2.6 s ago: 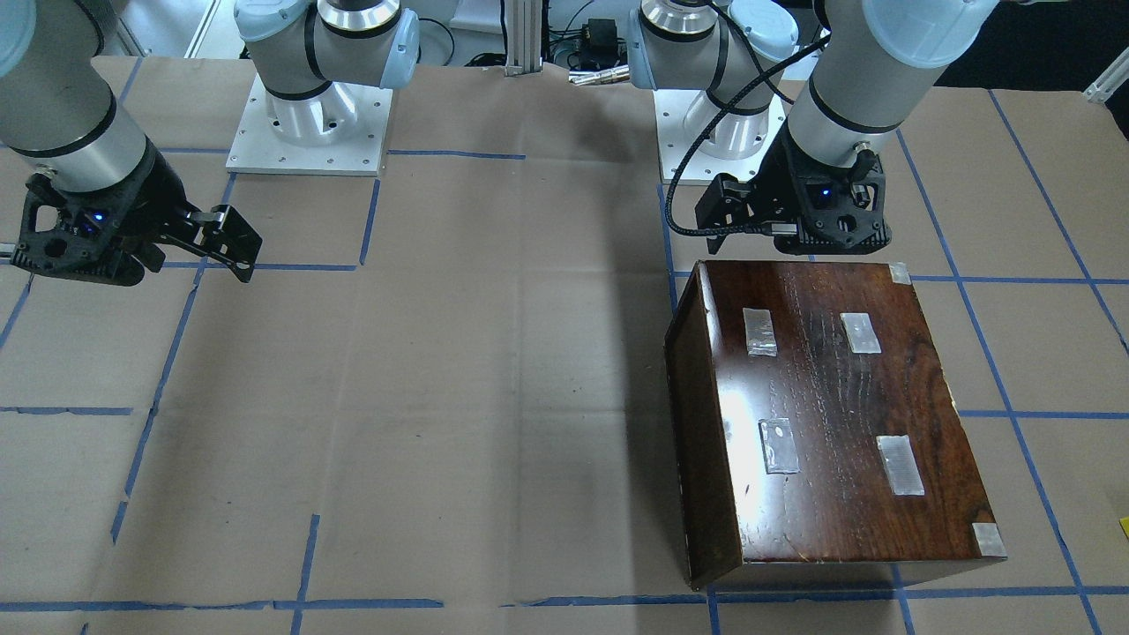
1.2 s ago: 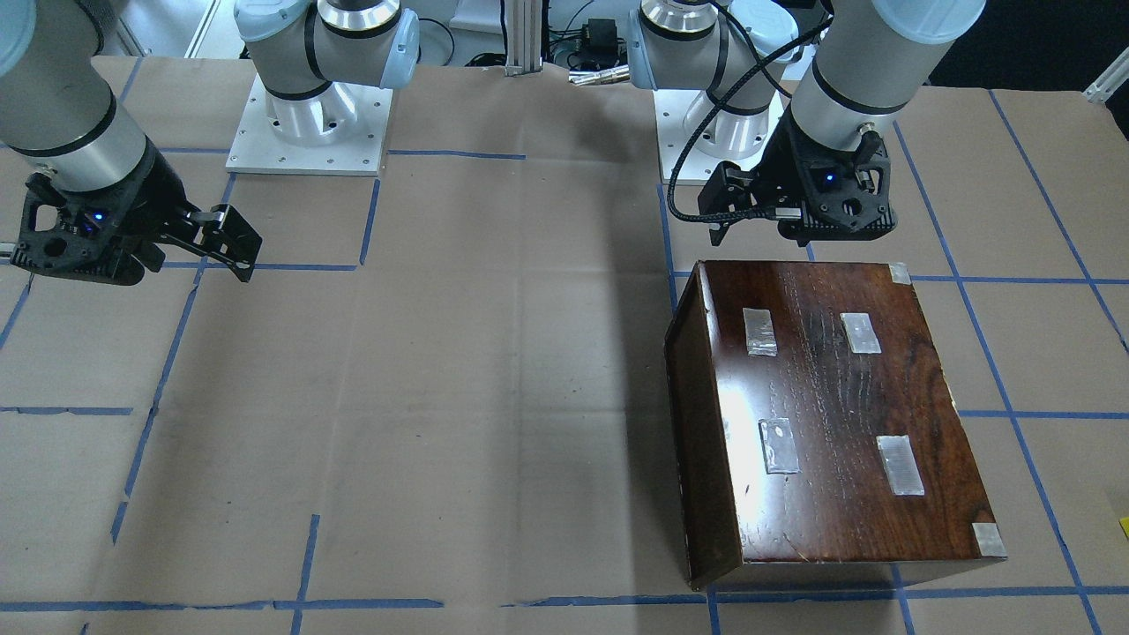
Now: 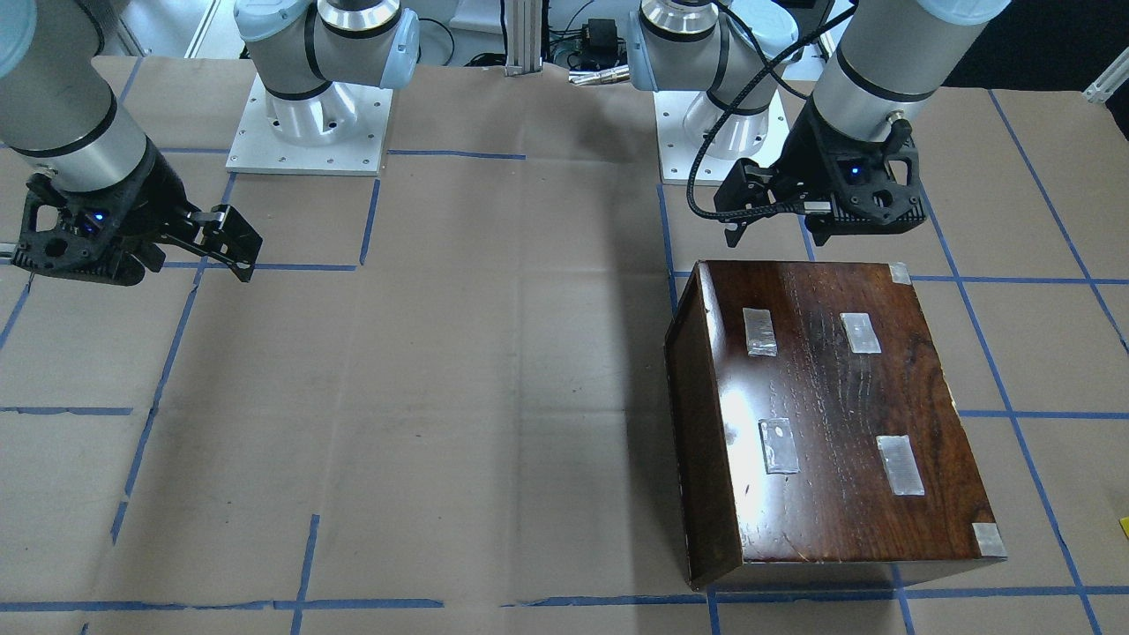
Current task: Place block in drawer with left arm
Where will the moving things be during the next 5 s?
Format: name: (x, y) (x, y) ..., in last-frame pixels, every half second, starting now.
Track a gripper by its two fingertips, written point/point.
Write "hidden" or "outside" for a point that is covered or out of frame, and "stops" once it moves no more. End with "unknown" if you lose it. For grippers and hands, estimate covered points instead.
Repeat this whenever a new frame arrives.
robot's left gripper: (813, 240)/(734, 241) (884, 249)/(810, 258) (973, 265)/(907, 278) (1044, 331)/(981, 340) (1025, 395)/(971, 391) (1005, 412)/(956, 404) (992, 412)/(948, 405) (984, 414)/(942, 407) (977, 414)/(936, 408) (968, 412)/(928, 405) (973, 406)/(931, 400)

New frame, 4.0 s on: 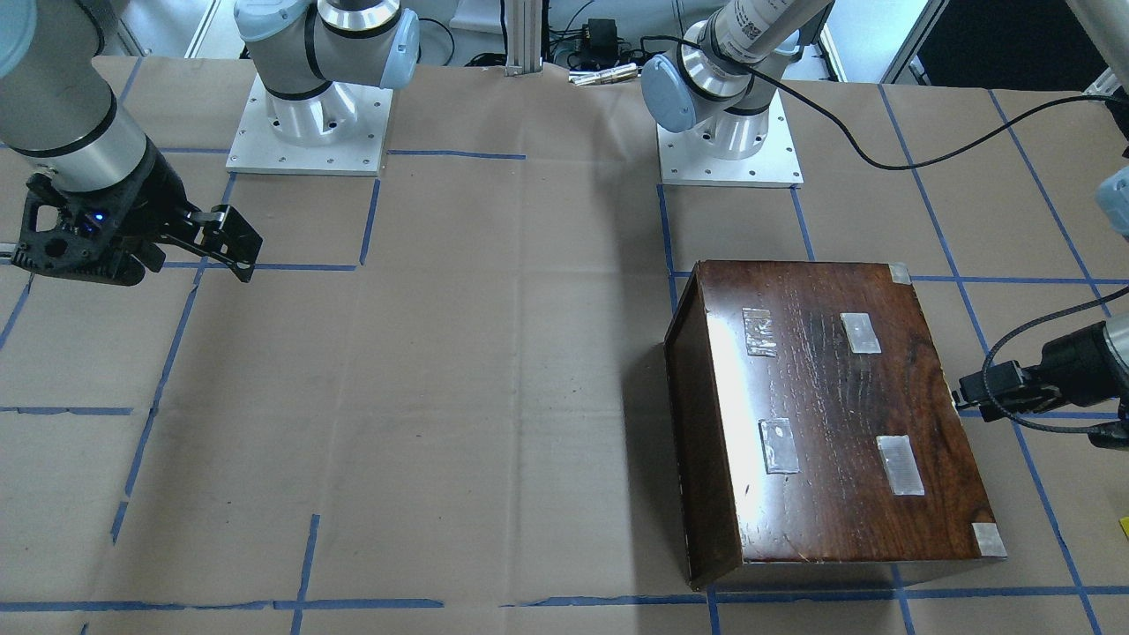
light wooden drawer: hidden hidden hidden (886, 420) (911, 420) (935, 420) (953, 420) (964, 420) (970, 420) stops
robot's left gripper: (978, 414)/(937, 408) (968, 412)/(928, 405) (973, 407)/(930, 401) (1002, 395)/(956, 391) (1031, 385)/(986, 384) (1057, 379)/(1010, 380) (1069, 379)/(1020, 381) (1084, 376)/(1035, 379) (1098, 372)/(1048, 375) outside/(1088, 384) outside

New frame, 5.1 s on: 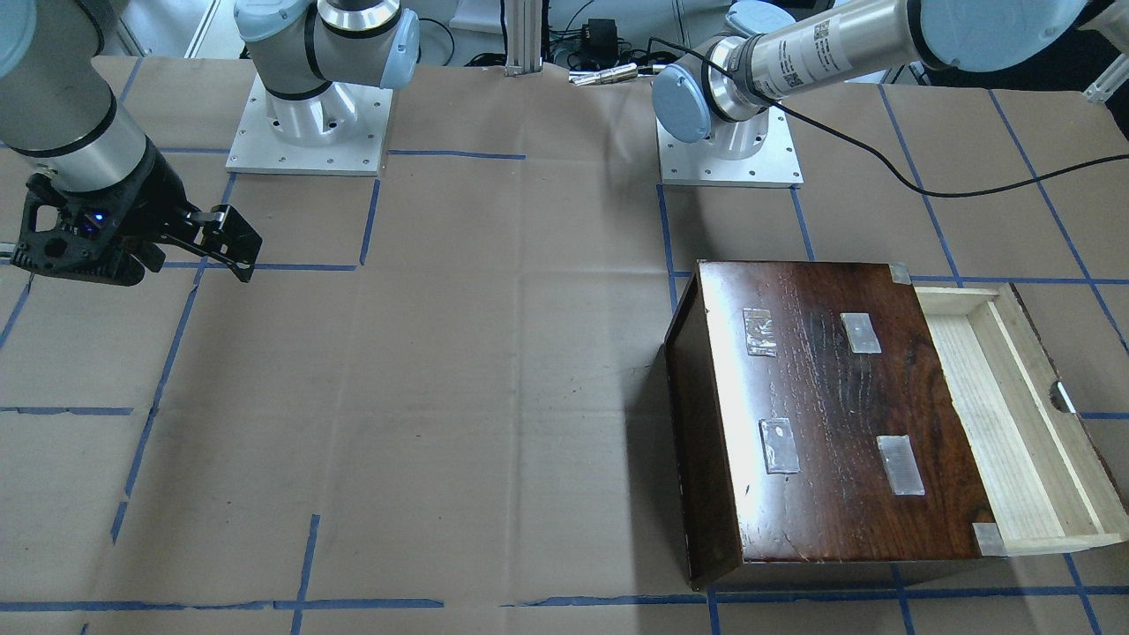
yellow block: hidden hidden hidden hidden hidden hidden hidden (1016, 369) (1002, 382) (985, 398) (983, 398)
robot's left gripper: outside outside outside outside/(1127, 535) outside outside (1091, 355)/(1054, 353) (1001, 373)/(966, 371) (983, 388)/(949, 386) (979, 399)/(945, 397) (979, 402)/(945, 399)

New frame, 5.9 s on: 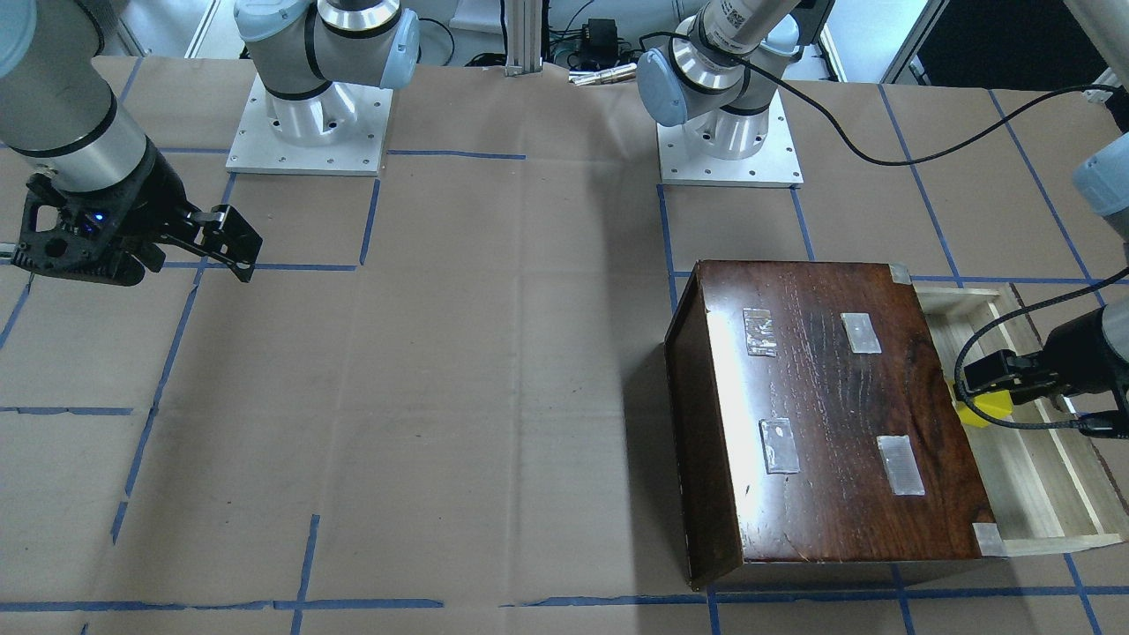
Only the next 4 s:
robot's left gripper: (1007, 397)/(955, 394) (1049, 365)/(980, 360) (966, 307)/(889, 304) (844, 260)/(765, 256) (796, 244)/(717, 237) (788, 246)/(711, 240) stops

